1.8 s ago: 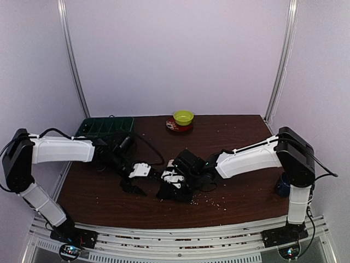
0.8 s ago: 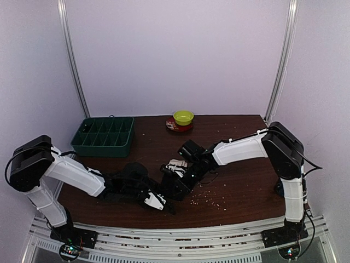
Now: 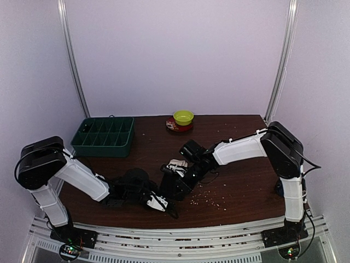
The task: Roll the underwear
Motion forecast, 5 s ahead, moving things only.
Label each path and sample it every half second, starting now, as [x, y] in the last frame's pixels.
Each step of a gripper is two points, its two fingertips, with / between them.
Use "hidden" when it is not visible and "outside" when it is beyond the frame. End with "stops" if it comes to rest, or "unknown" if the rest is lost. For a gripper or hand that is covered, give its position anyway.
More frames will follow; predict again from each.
black underwear with beige waistband: [174, 181] [177, 178] [177, 178] [176, 177] [174, 177] [173, 177] [172, 178] [171, 179] [170, 183] [168, 186] [168, 185]
left gripper: [176, 212]/[175, 201] [185, 205]/[182, 197] [176, 193]/[177, 190] [172, 192]/[174, 189] [168, 192]/[171, 190] [165, 193]/[168, 190] [164, 193]/[167, 191] [158, 192]/[163, 187] [149, 190]/[156, 181] [155, 198]/[158, 182] [164, 209]/[163, 191]
right gripper: [170, 196]/[176, 199] [174, 192]/[182, 196] [197, 180]/[207, 187] [188, 197]/[196, 206] [171, 195]/[177, 202] [164, 192]/[169, 196] [164, 191]/[169, 195] [163, 193]/[170, 198] [162, 197]/[171, 203] stops

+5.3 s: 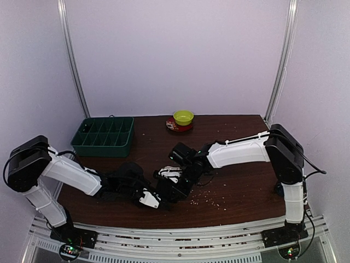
black underwear with beige waistband: [168, 185] [173, 182] [172, 181] [170, 180] [169, 180] [167, 180] [167, 183] [163, 189] [162, 191] [163, 192] [165, 191]
left gripper: [168, 209]/[167, 195] [170, 200]/[172, 195] [165, 194]/[168, 190] [161, 193]/[164, 190] [158, 193]/[162, 190] [155, 193]/[160, 189] [146, 192]/[156, 181] [140, 191]/[143, 173] [148, 203]/[152, 185] [161, 209]/[160, 193] [162, 204]/[163, 195]
right gripper: [164, 198]/[172, 201] [185, 194]/[193, 199] [182, 201]/[196, 209] [166, 205]/[175, 209] [160, 193]/[167, 196] [158, 193]/[165, 196] [157, 193]/[165, 197] [155, 198]/[165, 204] [155, 197]/[165, 202] [157, 198]/[166, 202] [172, 199]/[181, 203]

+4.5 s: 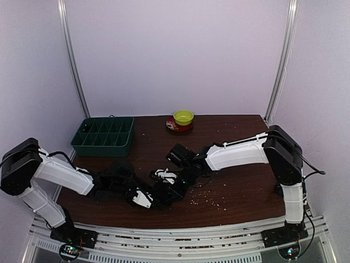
black underwear with beige waistband: [163, 192] [165, 191] [167, 190] [167, 187] [168, 186] [168, 186] [166, 188] [165, 188] [164, 188] [166, 187] [167, 186]
left gripper: [161, 209]/[160, 193] [162, 204]/[163, 195] [162, 199]/[164, 195] [158, 194]/[162, 191] [157, 193]/[161, 190] [154, 192]/[159, 187] [144, 188]/[147, 177] [145, 196]/[151, 175] [161, 198]/[163, 182] [163, 194]/[166, 188] [162, 189]/[166, 185]
right gripper: [157, 198]/[166, 202] [172, 199]/[181, 203] [184, 202]/[194, 207] [178, 208]/[186, 218] [158, 197]/[166, 201] [158, 193]/[166, 199] [158, 194]/[168, 200] [161, 193]/[170, 197] [163, 191]/[171, 195] [170, 191]/[178, 194] [189, 192]/[206, 202]

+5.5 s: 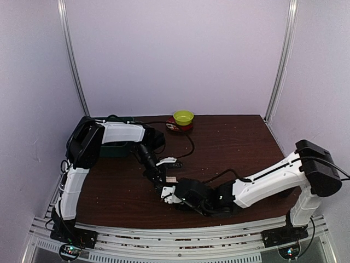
black underwear with beige waistband: [167, 185] [167, 185] [166, 184] hidden hidden hidden [163, 174] [144, 157] [108, 124] [90, 130] [82, 132]
left gripper: [161, 189]/[165, 185] [160, 189]/[165, 185] [157, 188]/[166, 182] [151, 187]/[165, 181] [156, 186]/[167, 182] [157, 183]/[165, 179] [156, 178]/[163, 174] [138, 159]/[145, 155] [106, 129]/[113, 123] [88, 134]/[94, 130] [79, 138]/[84, 134]
right gripper: [171, 197]/[178, 206] [162, 192]/[169, 196] [161, 189]/[169, 194] [161, 189]/[169, 196] [161, 189]/[169, 196] [162, 188]/[170, 196] [163, 187]/[171, 197] [168, 186]/[177, 196] [176, 184]/[187, 194] [179, 188]/[191, 198] [178, 189]/[190, 200]

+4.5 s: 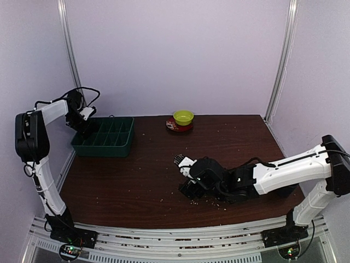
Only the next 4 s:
black underwear with beige waistband: [89, 130] [82, 133] [80, 136] [80, 141] [80, 144] [80, 143] [80, 143] [80, 144] hidden
left gripper: [86, 135]/[92, 130] [78, 138]/[84, 135] [77, 140]/[83, 137] [77, 145]/[83, 143] [77, 147]/[83, 145] [75, 143]/[84, 140] [78, 135]/[86, 133] [80, 142]/[85, 139] [90, 149]/[95, 142]
right gripper: [179, 188]/[191, 199] [178, 189]/[190, 200] [177, 191]/[189, 202] [176, 192]/[189, 204] [176, 193]/[189, 204] [176, 193]/[189, 204] [176, 192]/[189, 203] [181, 187]/[192, 199] [211, 157]/[217, 172]

